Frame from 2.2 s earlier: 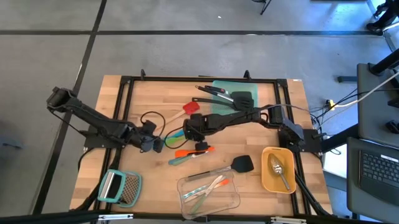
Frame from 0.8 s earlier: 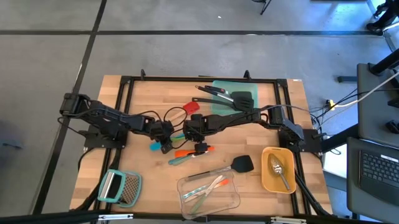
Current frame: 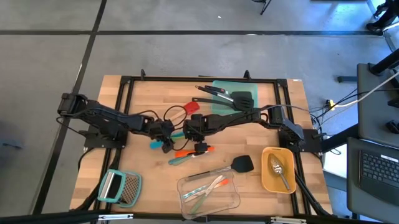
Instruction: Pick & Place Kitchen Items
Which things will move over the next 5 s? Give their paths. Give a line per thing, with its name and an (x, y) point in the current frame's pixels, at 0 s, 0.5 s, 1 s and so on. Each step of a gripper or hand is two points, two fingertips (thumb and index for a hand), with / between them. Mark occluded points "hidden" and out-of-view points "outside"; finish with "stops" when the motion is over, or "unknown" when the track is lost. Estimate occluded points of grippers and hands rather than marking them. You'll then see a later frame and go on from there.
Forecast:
robot's left gripper: (171, 135)/(175, 142) (171, 135)/(174, 143) (171, 138)/(174, 146) (171, 141)/(174, 146) (174, 146)/(174, 147) (179, 144)/(180, 144) (181, 137)/(182, 137) (179, 138)/(180, 139) stops
robot's right gripper: (196, 143)/(195, 141) (196, 143)/(195, 141) (196, 142)/(195, 140) (196, 142)/(195, 140) (197, 142)/(197, 139) (203, 138)/(203, 129) (196, 124)/(199, 115) (193, 124)/(197, 113) (190, 125)/(193, 113) (195, 125)/(198, 113) (199, 124)/(201, 112)

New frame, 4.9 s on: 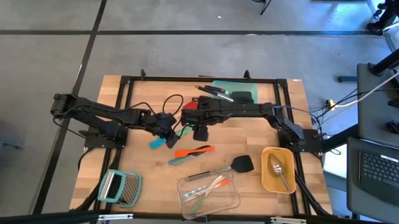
green silicone spatula: (179, 133) (179, 133) (179, 133) (178, 134) (176, 134) (176, 123) (176, 113) (180, 103) (197, 93) (208, 93) (214, 95)
robot's left gripper: (178, 139)/(178, 140) (178, 139)/(178, 140) (183, 139)/(183, 140) (180, 139)/(180, 140) (168, 137)/(168, 138) (160, 137)/(160, 137) (161, 129)/(162, 130) (173, 115)/(174, 115) (193, 111)/(193, 111) (207, 111)/(206, 111) (214, 112)/(214, 112)
robot's right gripper: (198, 124)/(200, 111) (200, 125)/(202, 113) (197, 129)/(198, 117) (180, 139)/(180, 127) (182, 140)/(182, 128) (188, 133)/(188, 122) (203, 111)/(204, 99) (218, 98)/(220, 85) (225, 99)/(226, 92) (226, 95)/(224, 90) (216, 95)/(215, 91)

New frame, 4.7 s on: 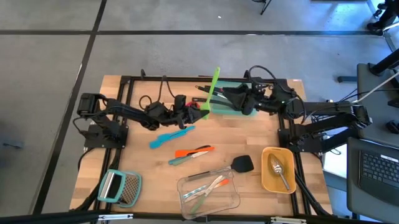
green silicone spatula: (211, 94) (216, 96) (222, 96) (230, 94) (238, 92) (238, 92) (235, 93) stops
human hand: outside outside outside outside outside outside (253, 212)/(255, 207) (254, 207)/(253, 202) (255, 205)/(252, 200) (258, 205)/(255, 200) (258, 211)/(257, 205)
robot's right gripper: (223, 93)/(223, 88) (215, 93)/(214, 90) (214, 89)/(214, 89) (217, 87)/(217, 86) (236, 79)/(236, 78) (231, 86)/(232, 85) (233, 88)/(233, 88) (230, 88)/(230, 87) (231, 88)/(231, 87) (233, 88)/(233, 86) (230, 72)/(231, 69)

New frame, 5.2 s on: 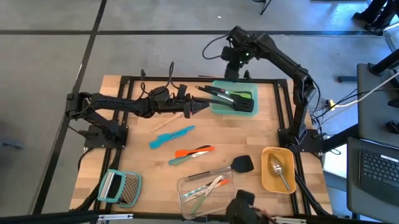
robot's left gripper: (209, 103)/(209, 105) (203, 114)/(202, 116) (178, 125)/(179, 128) (170, 130)/(171, 134) (172, 129)/(173, 133) (174, 129)/(175, 134) (176, 131)/(177, 135) (176, 133)/(177, 136) (177, 131)/(177, 132) stops
robot's right gripper: (226, 71)/(227, 68) (219, 90)/(220, 86) (203, 124)/(202, 120) (184, 139)/(185, 128) (180, 150)/(181, 140) (189, 144)/(190, 137) (192, 137)/(194, 130) (191, 136)/(193, 129) stops

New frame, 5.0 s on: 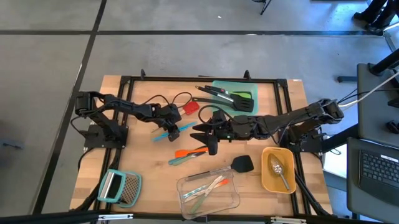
slim blue utensil: (180, 129) (180, 129) (180, 129) (182, 129) (183, 126) (185, 123) (186, 121) (187, 121) stops
robot's left gripper: (177, 131)/(177, 132) (177, 130)/(178, 133) (178, 130)/(179, 131) (181, 131)/(181, 131) (182, 131)/(183, 131) (183, 127)/(184, 127) (186, 123)/(187, 123) (189, 124)/(189, 124) (189, 124)/(190, 124) (189, 124)/(190, 124) (187, 121)/(190, 124)
robot's right gripper: (191, 134)/(193, 127) (191, 133)/(193, 127) (191, 133)/(193, 126) (196, 131)/(201, 127) (195, 134)/(200, 131) (188, 134)/(194, 134) (189, 122)/(195, 124) (188, 116)/(194, 119) (190, 115)/(192, 116) stops

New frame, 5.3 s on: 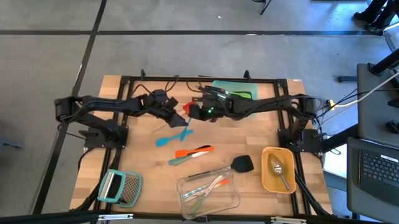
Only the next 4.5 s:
slim blue utensil: (188, 124) (212, 101) (222, 93) (227, 87) (232, 84) (237, 81) (242, 78) (243, 82) (242, 86) (239, 89)
human hand: outside outside outside outside outside outside (267, 213)/(267, 207) (264, 214)/(265, 208) (261, 213)/(261, 208) (257, 211)/(256, 205)
robot's left gripper: (185, 121)/(188, 125) (184, 120)/(186, 124) (184, 122)/(186, 126) (184, 122)/(186, 126) (185, 119)/(188, 122) (187, 112)/(191, 114) (187, 111)/(191, 113) (187, 111)/(191, 114) (186, 114)/(191, 117) (186, 115)/(191, 119)
robot's right gripper: (189, 114)/(189, 114) (211, 94)/(212, 94) (220, 86)/(220, 86) (225, 84)/(226, 84) (231, 81)/(232, 80) (238, 74)/(238, 73) (240, 74)/(240, 73) (239, 81)/(239, 80) (238, 84)/(238, 84) (236, 88)/(236, 87)

